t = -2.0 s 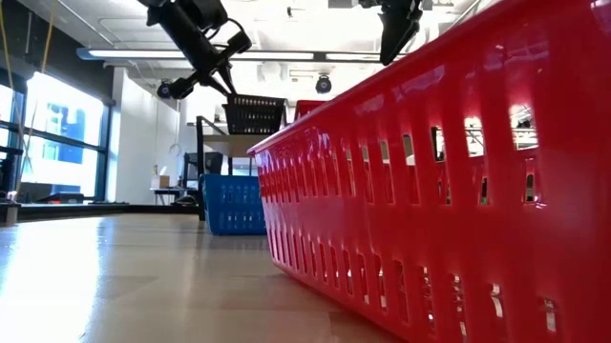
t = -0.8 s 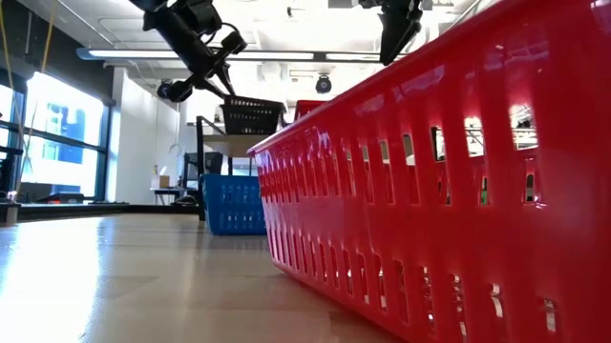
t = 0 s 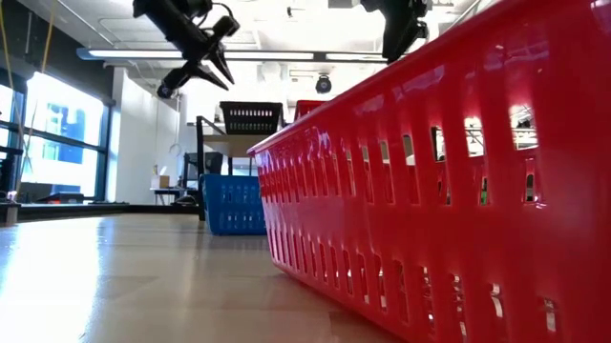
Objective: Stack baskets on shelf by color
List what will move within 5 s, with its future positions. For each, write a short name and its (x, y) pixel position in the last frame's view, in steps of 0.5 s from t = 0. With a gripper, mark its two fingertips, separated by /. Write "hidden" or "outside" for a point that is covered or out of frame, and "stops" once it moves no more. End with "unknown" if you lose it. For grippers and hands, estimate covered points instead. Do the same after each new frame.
red plastic basket: (458, 191) (458, 191) (458, 191) (458, 191) (458, 191) (458, 191) (458, 191) (463, 191) (417, 145) (359, 36) (313, 13)
robot's left gripper: (227, 89)/(232, 84) (238, 45)/(240, 38) (242, 32)/(242, 23) (235, 26)/(236, 17) outside outside outside outside outside outside outside
robot's right gripper: (386, 59)/(391, 65) (392, 40)/(400, 50) (400, 33)/(410, 45) outside/(455, 14) outside outside/(513, 28) (489, 130)/(503, 141) (534, 225)/(540, 219) (513, 149)/(514, 150) (394, 49)/(394, 49) (345, 37)/(345, 37)

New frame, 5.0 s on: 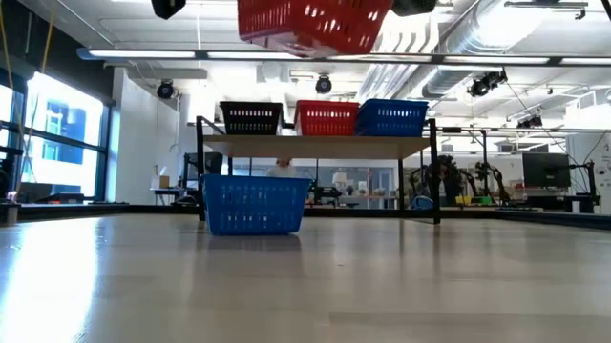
red plastic basket: (313, 13) (309, 34) (314, 46) (325, 53) (332, 60) (330, 77) (328, 89) (328, 98) (327, 108) (327, 113) (327, 113)
robot's left gripper: outside outside (214, 3)/outside (220, 15)/(221, 8) (223, 21)/(224, 14) (217, 27)/(218, 20) stops
robot's right gripper: (345, 37)/(345, 37) (329, 53)/(329, 53) (336, 58)/(336, 58) (342, 66)/(342, 66) (353, 73)/(353, 73) (347, 90)/(347, 90) (346, 103)/(346, 103) (347, 106)/(347, 106) (343, 104)/(350, 108) (349, 85)/(356, 90) (365, 57)/(371, 64)

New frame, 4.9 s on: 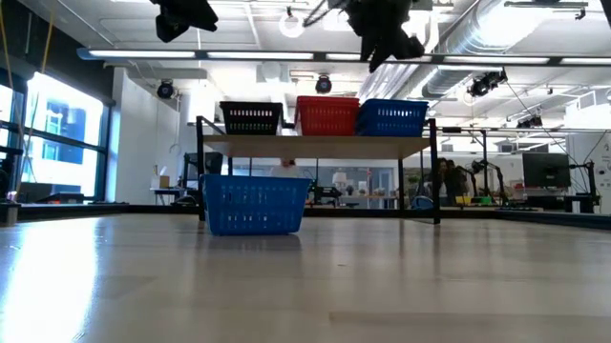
black plastic basket: hidden hidden hidden hidden hidden hidden hidden hidden hidden (603, 156) (541, 73)
robot's right gripper: (365, 63)/(371, 69) (383, 44)/(387, 51) (433, 51)/(434, 56) (519, 66)/(517, 73) outside outside outside outside outside outside outside

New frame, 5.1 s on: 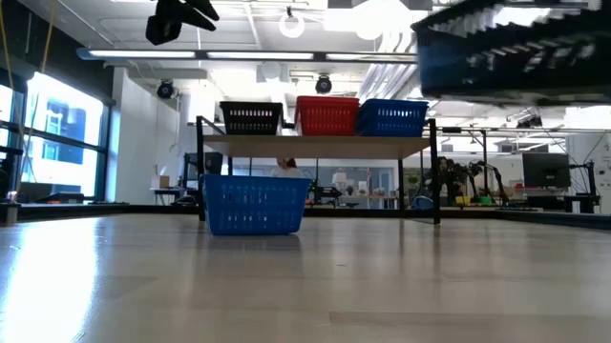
black plastic basket: (525, 52) (401, 29) (332, 45) (307, 61) (293, 76) (280, 65) (273, 49) (264, 49) (255, 50) stops
robot's left gripper: (214, 29)/(216, 21) (217, 40)/(222, 26) (224, 65)/(234, 48) (233, 52)/(244, 35) (235, 36)/(246, 18) (234, 35)/(246, 17) (235, 36)/(245, 21) (239, 32)/(240, 31) (239, 35)/(239, 35) (238, 47)/(238, 47) (237, 53)/(237, 53)
robot's right gripper: (595, 84)/(595, 84) (423, 56)/(423, 56) (350, 58)/(350, 58) (334, 78)/(334, 78) (321, 91)/(321, 91) (308, 82)/(308, 82) (299, 56)/(299, 56) (297, 55)/(297, 55) (286, 52)/(296, 60) (296, 24)/(310, 37) (315, 6)/(326, 16)

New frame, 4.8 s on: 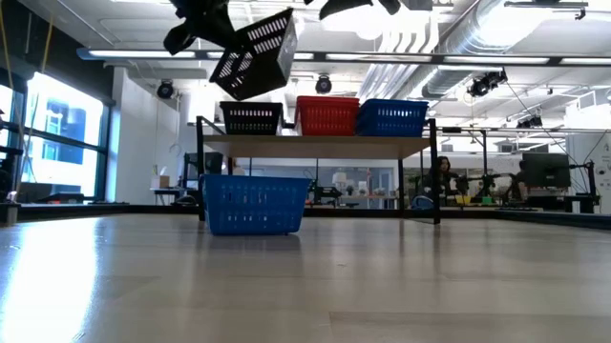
black plastic basket: (255, 54) (254, 44) (250, 50) (255, 69) (250, 87) (246, 98) (247, 104) (248, 108) (248, 111) stops
robot's left gripper: (239, 51)/(239, 51) (235, 40)/(235, 40) (228, 49)/(228, 49) (233, 68)/(233, 68) (226, 86)/(226, 86) (228, 97)/(228, 97) (228, 99)/(230, 97) (230, 98)/(233, 96) (227, 100)/(236, 94) (235, 88)/(243, 81) (245, 52)/(250, 42)
robot's right gripper: (307, 7)/(318, 18) (328, 25)/(337, 32) (346, 54)/(355, 58) (348, 57)/(356, 61) (350, 60)/(358, 63) (351, 60)/(358, 63) (352, 61)/(360, 63) (352, 62)/(360, 65) (353, 63)/(361, 66) (351, 63)/(360, 68) (358, 65)/(369, 73)

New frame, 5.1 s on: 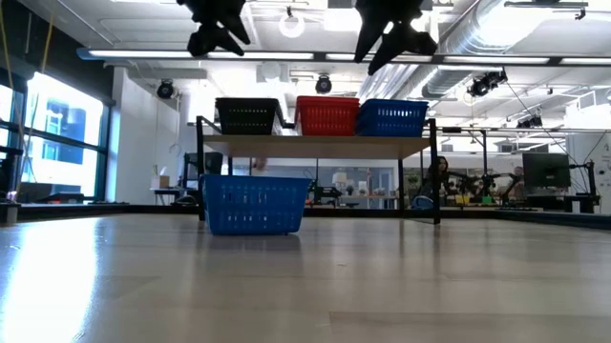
blue plastic basket: (256, 205) (256, 205) (256, 205) (256, 205) (256, 205) (258, 196) (261, 188) (275, 107) (321, 44) (364, 34) (397, 49)
robot's left gripper: (242, 53)/(247, 44) (238, 46)/(242, 34) (207, 51)/(212, 39) (181, 65)/(186, 53) (170, 59)/(173, 47) (167, 56)/(170, 43) (168, 56)/(170, 44) (173, 56)/(176, 45) (178, 58)/(182, 48) stops
robot's right gripper: (357, 64)/(368, 73) (344, 72)/(357, 82) (329, 107)/(343, 115) (296, 149)/(312, 156) (290, 187)/(307, 191) (300, 197)/(302, 197) (310, 173)/(310, 173) (319, 106)/(319, 106) (357, 47)/(357, 47) (399, 34)/(399, 34) (430, 44)/(430, 44)

